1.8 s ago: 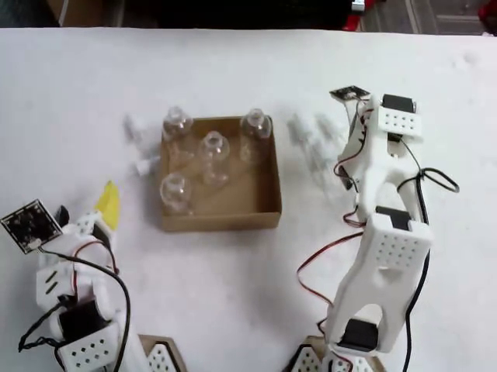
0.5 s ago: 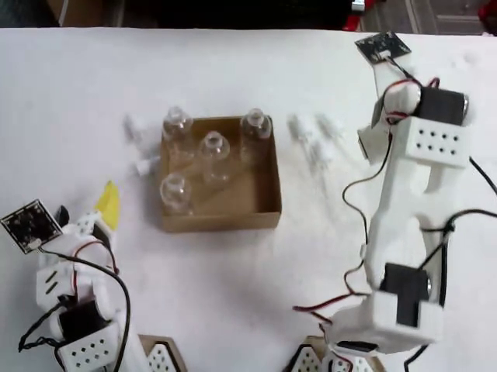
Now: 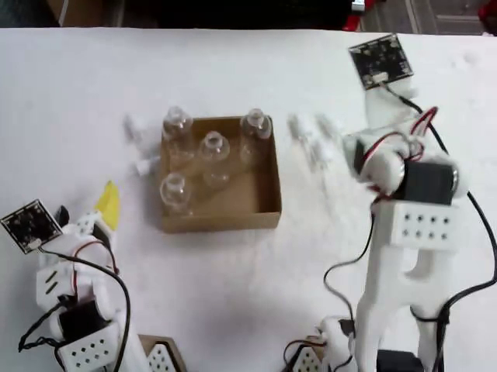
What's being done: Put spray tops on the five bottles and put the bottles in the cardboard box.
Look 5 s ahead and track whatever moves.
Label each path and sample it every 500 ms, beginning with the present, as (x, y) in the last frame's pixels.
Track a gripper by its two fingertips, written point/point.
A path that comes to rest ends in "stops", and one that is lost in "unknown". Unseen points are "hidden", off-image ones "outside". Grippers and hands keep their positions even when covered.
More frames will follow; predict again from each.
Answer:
clear plastic bottle: hidden (270, 152) (262, 174) (253, 188) stops
left gripper: (63, 205)/(110, 181) (61, 205)/(109, 181) (60, 205)/(109, 181) (62, 205)/(109, 181) (63, 205)/(110, 181) (63, 205)/(110, 181) (63, 205)/(110, 181) (66, 217)/(96, 206) (80, 241)/(94, 239) (87, 252)/(99, 250) (87, 252)/(99, 250)
right gripper: (371, 151)/(394, 147) (265, 122)/(287, 114) (252, 152)/(275, 145) (243, 168)/(262, 161) (242, 170)/(262, 163) (245, 166)/(268, 157) (306, 165)/(332, 163) (327, 174)/(352, 173) (324, 181)/(347, 180) stops

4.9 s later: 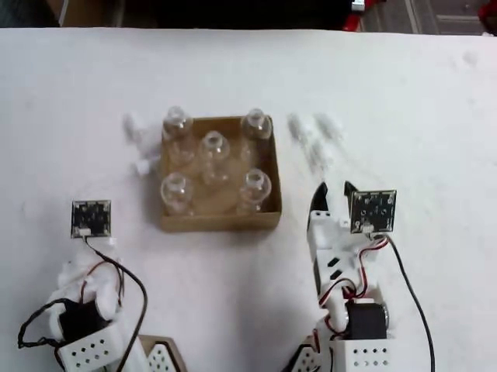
left gripper: (87, 252)/(99, 250) (87, 252)/(99, 250) (87, 252)/(99, 250) (87, 252)/(99, 250) (87, 252)/(99, 250) (96, 251)/(108, 250) (78, 227)/(88, 226) (50, 195)/(57, 193) (40, 152)/(50, 151) (76, 115)/(91, 116) (107, 97)/(128, 97)

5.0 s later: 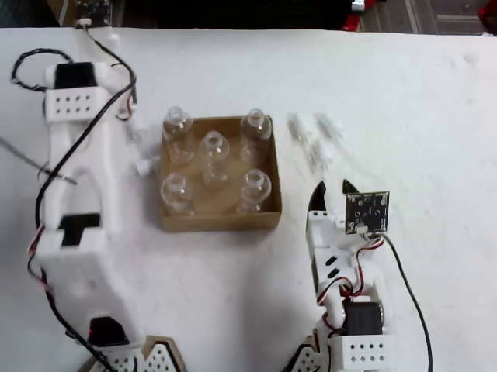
white spray top: (137, 134) (136, 134) (135, 134) (130, 134) (126, 133) hidden hidden hidden (44, 32) (72, 42) (117, 19)
left gripper: (107, 97)/(128, 97) (112, 106)/(138, 99) (117, 116)/(147, 102) (116, 120)/(150, 101) (116, 119)/(148, 102) (114, 102)/(141, 91) (103, 59)/(126, 50) (61, 22)/(92, 14) (27, 23)/(68, 18) (56, 34)/(93, 29) (104, 13)/(132, 6)

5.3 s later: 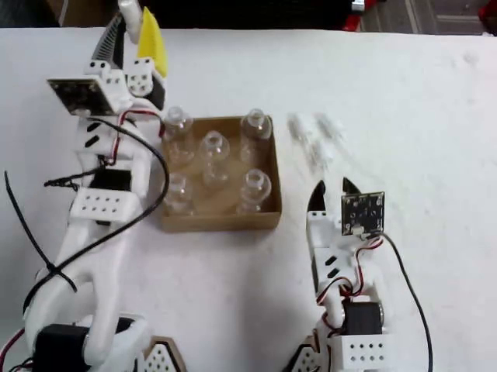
white spray top: (132, 19) (151, 30) (159, 38) (154, 31) (152, 28) (155, 30) (157, 51) (164, 72) hidden hidden hidden
left gripper: (120, 13)/(145, 6) (141, 23)/(165, 19) (149, 32)/(173, 30) (144, 24)/(168, 20) (142, 20)/(166, 16) (145, 21)/(169, 18) (147, 42)/(171, 40) (154, 62)/(176, 60) stops

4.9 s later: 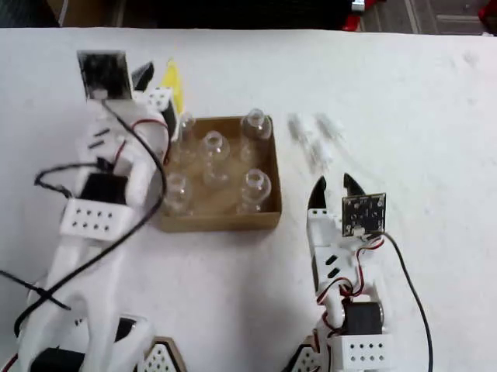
left gripper: (151, 62)/(172, 60) (151, 71)/(177, 68) (151, 80)/(182, 76) (151, 89)/(187, 84) (119, 124)/(150, 124) (87, 159)/(113, 164) (89, 164)/(113, 170) (95, 173)/(121, 180) (105, 184)/(134, 193) (109, 187)/(139, 196) (103, 185)/(132, 193)

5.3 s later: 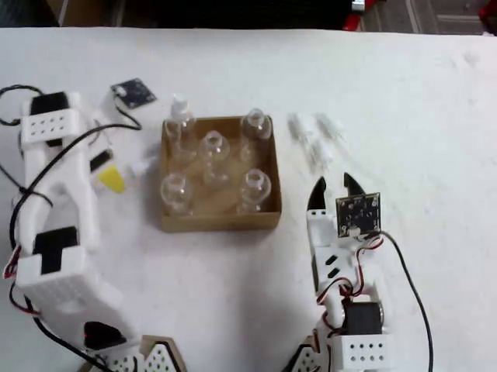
white spray top: (179, 112) (179, 112) (179, 112) (179, 103) (167, 94) stops
white spray top: (143, 167) (141, 168) hidden hidden hidden hidden hidden hidden (115, 219) hidden hidden
left gripper: (93, 184)/(123, 192) (110, 198)/(144, 203) (124, 188)/(141, 195) (128, 184)/(149, 193) (130, 179)/(143, 185) (126, 185)/(137, 191) (117, 198)/(128, 205) (99, 227)/(116, 235) (86, 205)/(134, 212) (123, 110)/(177, 102) (138, 90)/(191, 81)

